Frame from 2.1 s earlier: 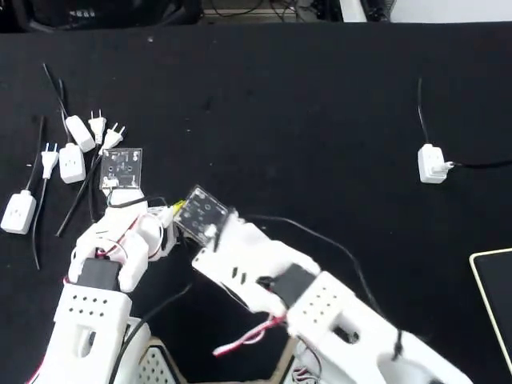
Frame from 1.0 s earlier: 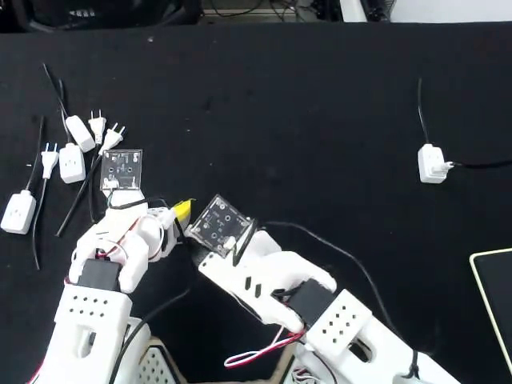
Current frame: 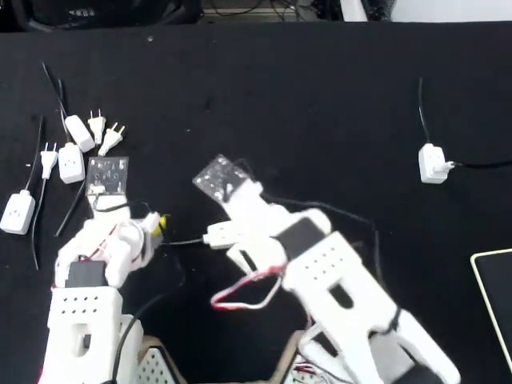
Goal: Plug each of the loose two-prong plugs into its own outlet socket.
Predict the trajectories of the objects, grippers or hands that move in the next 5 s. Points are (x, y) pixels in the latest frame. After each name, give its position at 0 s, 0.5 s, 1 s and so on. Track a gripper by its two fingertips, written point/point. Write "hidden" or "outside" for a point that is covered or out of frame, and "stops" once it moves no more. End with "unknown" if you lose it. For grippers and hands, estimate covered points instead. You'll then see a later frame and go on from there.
left gripper: (166, 216)/(158, 238) (179, 253)/(170, 265) (182, 255)/(172, 267) (182, 255)/(174, 267) (182, 255)/(174, 267) (182, 255)/(174, 267) (182, 255)/(174, 267) (182, 255)/(174, 267) (182, 255)/(174, 267) (182, 255)/(174, 267) (178, 253)/(169, 265)
right gripper: (231, 233)/(242, 223) (242, 230)/(254, 222) (238, 232)/(250, 223) (236, 229)/(247, 219) (241, 222)/(252, 213) (241, 218)/(254, 210) (242, 215)/(255, 208) (238, 214)/(252, 207) (237, 215)/(250, 207) (238, 220)/(251, 212) (235, 220)/(249, 212)

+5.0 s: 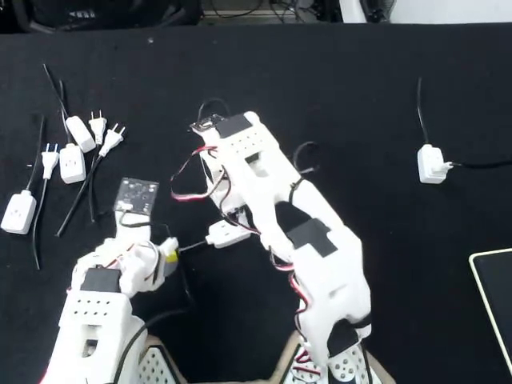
white outlet socket with black cord: (229, 232) (229, 232) (229, 232) (235, 242) (269, 205) (353, 181) (393, 165) (396, 157) (400, 162) stops
left gripper: (178, 253)/(169, 265) (148, 231)/(139, 245) (112, 220)/(104, 234) stops
right gripper: (235, 220)/(249, 212) (236, 224)/(248, 214) (234, 226)/(242, 214) (239, 239)/(244, 226) (270, 207)/(280, 196) (353, 176)/(367, 174) (392, 157)/(408, 160) (395, 151)/(410, 154) (396, 155)/(414, 159) (366, 157)/(385, 156) (328, 157)/(348, 152)

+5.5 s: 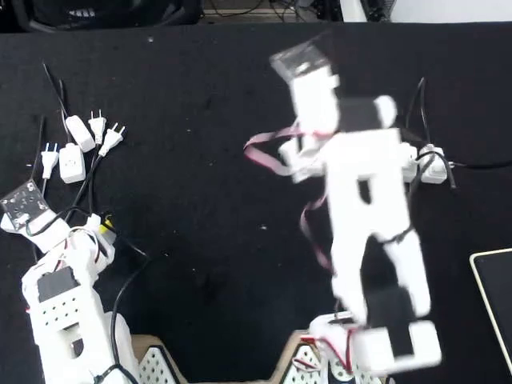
white outlet socket with black cord: (18, 212) (18, 212) (18, 212) (18, 212) (18, 212) (17, 212) (12, 210) (7, 208) (70, 230) (149, 258) (142, 260)
left gripper: (110, 219)/(102, 233) (89, 213)/(73, 225) (68, 206)/(43, 217) (50, 202)/(18, 211) (42, 206)/(11, 211) (35, 209)/(4, 210) (30, 208)/(2, 207) (25, 208)/(0, 205) (89, 228)/(64, 224) (171, 252)/(143, 248) (159, 255)/(133, 249)
right gripper: (290, 157)/(311, 147) (269, 186)/(289, 175) (249, 215)/(268, 203) (233, 238)/(250, 225) (233, 238)/(250, 225) (233, 238)/(250, 225) (233, 238)/(250, 225) (233, 238)/(250, 225) (252, 227)/(271, 217) (277, 213)/(298, 207) (277, 213)/(298, 207)

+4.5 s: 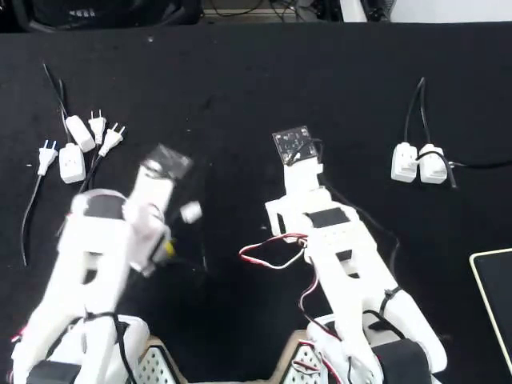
white outlet socket with black cord: (149, 258) (142, 260) (135, 258) (128, 251) (120, 244) (114, 240) (117, 239) (145, 250) (161, 254) (155, 246) (172, 247)
left gripper: (171, 252)/(143, 248) (159, 255)/(133, 249) (149, 253)/(124, 247) (139, 247)/(115, 242) (129, 242)/(106, 238) (109, 235)/(89, 234) (96, 236)/(80, 236) (144, 263)/(125, 256) (172, 254)/(152, 252) (129, 226)/(110, 231) (151, 245)/(130, 246)
right gripper: (277, 213)/(298, 207) (277, 213)/(298, 207) (277, 213)/(298, 207) (277, 213)/(298, 207) (277, 213)/(298, 207) (277, 213)/(298, 207) (279, 212)/(300, 207) (286, 209)/(307, 205) stops

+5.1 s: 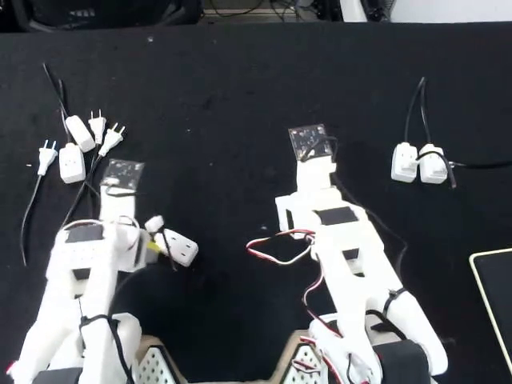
white outlet socket with black cord: (177, 247) (178, 245) (179, 241) (180, 234) stops
white two-prong plug with black cord: (46, 159) (46, 159) (46, 159) (46, 159) hidden hidden (46, 159) (46, 159) (45, 158) (41, 156) (108, 182)
left gripper: (158, 251)/(138, 251) (175, 238)/(154, 240) (187, 247)/(164, 249) (189, 233)/(167, 240) (120, 187)/(96, 196) (72, 167)/(45, 173) (60, 155)/(36, 162) (57, 151)/(38, 157) (54, 150)/(38, 155) (51, 150)/(35, 156) (124, 175)/(106, 179)
right gripper: (286, 209)/(307, 205) (286, 209)/(307, 205) (286, 209)/(307, 205) (286, 209)/(307, 205) (286, 209)/(307, 205) (286, 209)/(307, 205) (286, 209)/(307, 205) (286, 209)/(307, 205) (286, 209)/(307, 205) (286, 209)/(307, 205) (298, 203)/(323, 201)

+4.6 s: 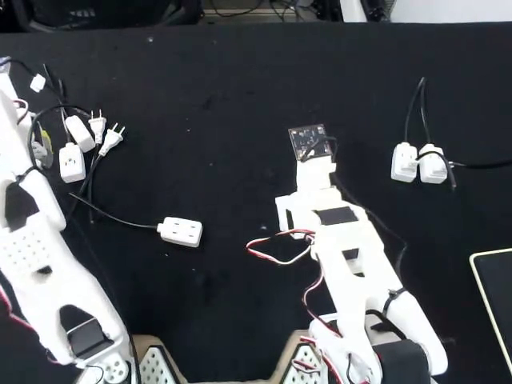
white two-prong plug with black cord: (41, 155) (125, 189) (187, 220) (215, 237) (218, 238) (220, 238) (220, 238) (218, 236) (234, 219) (291, 186) (281, 218)
left gripper: (50, 150)/(34, 156) (143, 181)/(124, 185) (212, 212)/(192, 214) (234, 228)/(215, 231) (210, 222)/(194, 229) (186, 217)/(173, 227) (172, 214)/(160, 226) stops
right gripper: (286, 209)/(307, 205) (301, 202)/(327, 200) (308, 199)/(336, 198) (296, 204)/(323, 203) (265, 217)/(289, 213) (234, 229)/(256, 224) (215, 237)/(233, 230) (211, 238)/(226, 230) (227, 224)/(241, 214) (286, 190)/(294, 178) (276, 223)/(285, 211)

